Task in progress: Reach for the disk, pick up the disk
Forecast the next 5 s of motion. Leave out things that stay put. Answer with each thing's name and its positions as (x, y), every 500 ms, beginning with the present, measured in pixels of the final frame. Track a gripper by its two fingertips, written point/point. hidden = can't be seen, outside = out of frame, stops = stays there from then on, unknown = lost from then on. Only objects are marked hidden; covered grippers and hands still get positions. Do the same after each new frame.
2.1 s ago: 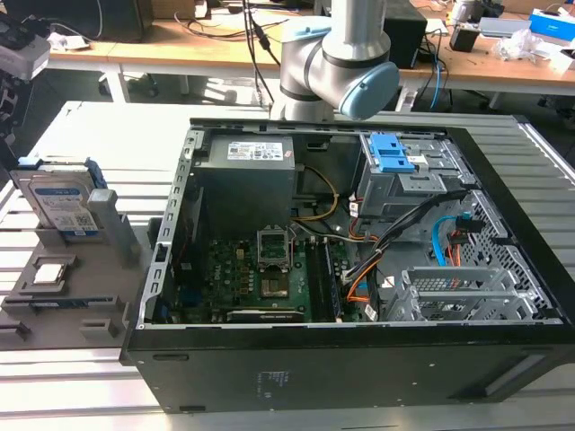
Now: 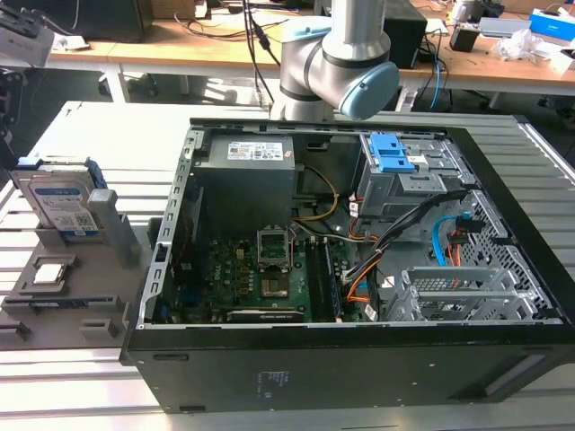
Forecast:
black robot gripper: (0, 178)/(13, 168) (0, 178)/(13, 168) (0, 178)/(12, 168) (0, 178)/(12, 167) (0, 178)/(12, 167) (0, 178)/(12, 165) (0, 178)/(15, 161) (0, 178)/(17, 156) (1, 177)/(19, 153) (2, 175)/(22, 150) (2, 173)/(24, 148)

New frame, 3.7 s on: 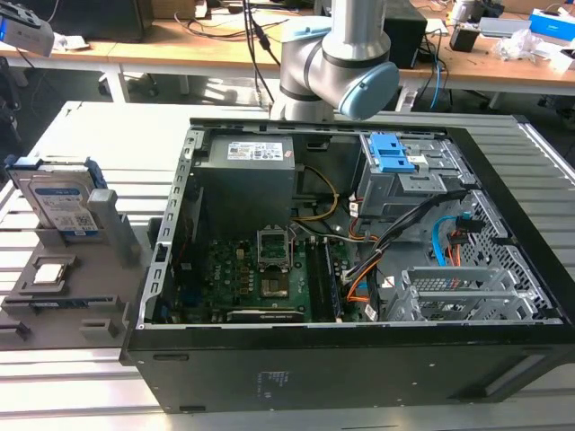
black robot gripper: (0, 178)/(18, 154) (1, 176)/(20, 152) (2, 174)/(23, 149) (3, 172)/(25, 147) (4, 171)/(27, 145) (6, 172)/(29, 146) (7, 174)/(30, 147) (8, 176)/(31, 148) (9, 177)/(32, 150) (11, 179)/(34, 152) (13, 181)/(35, 154)

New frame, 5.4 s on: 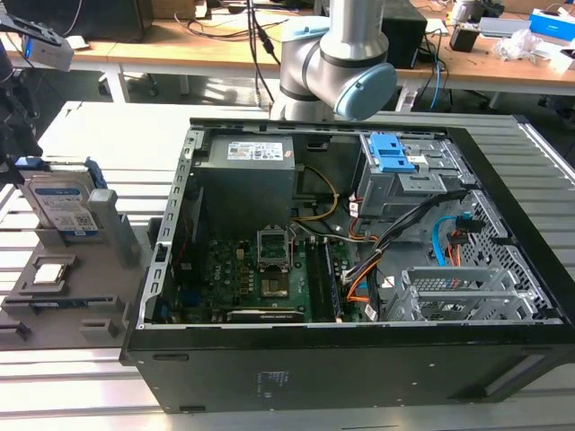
black robot gripper: (13, 183)/(36, 156) (15, 185)/(38, 159) (18, 188)/(41, 161) (24, 191)/(46, 165) (30, 195)/(51, 169) (36, 199)/(57, 172) (39, 198)/(52, 178) stops

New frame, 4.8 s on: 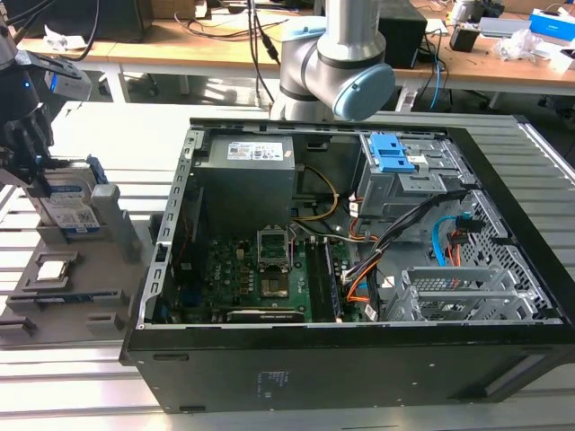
hard disk in blue caddy: (66, 198) (64, 194) (63, 190) (62, 186) (61, 182) (59, 179) (58, 175) (56, 171) (55, 166) (53, 161) (51, 157)
black robot gripper: (41, 196)/(50, 181) (39, 192)/(48, 177) (37, 188)/(46, 172) (34, 183)/(43, 168) (31, 179)/(41, 164) (29, 175)/(39, 160) (27, 172)/(37, 157) (24, 167)/(34, 152) (21, 162)/(31, 146) (18, 157)/(29, 141) (15, 151)/(26, 135)

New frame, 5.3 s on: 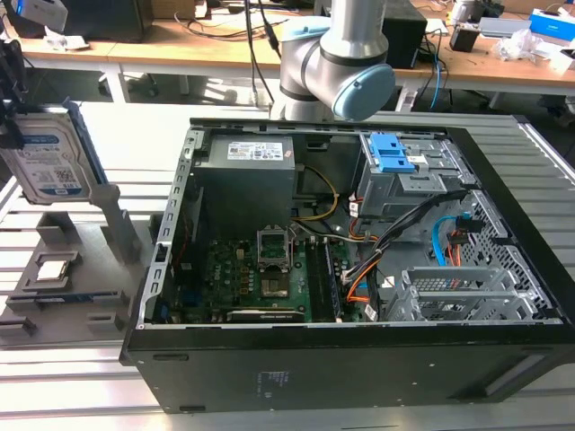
hard disk in blue caddy: (50, 154) (48, 149) (47, 146) (45, 142) (43, 137) (41, 132) (39, 127) (37, 121) (34, 115) (30, 105) (26, 95)
black robot gripper: (13, 148)/(24, 132) (11, 144)/(22, 128) (9, 140)/(20, 124) (7, 135)/(18, 119) (5, 130)/(15, 114) (3, 124)/(12, 108) (2, 118)/(9, 101) (1, 111)/(5, 95) (0, 106)/(3, 90) outside outside

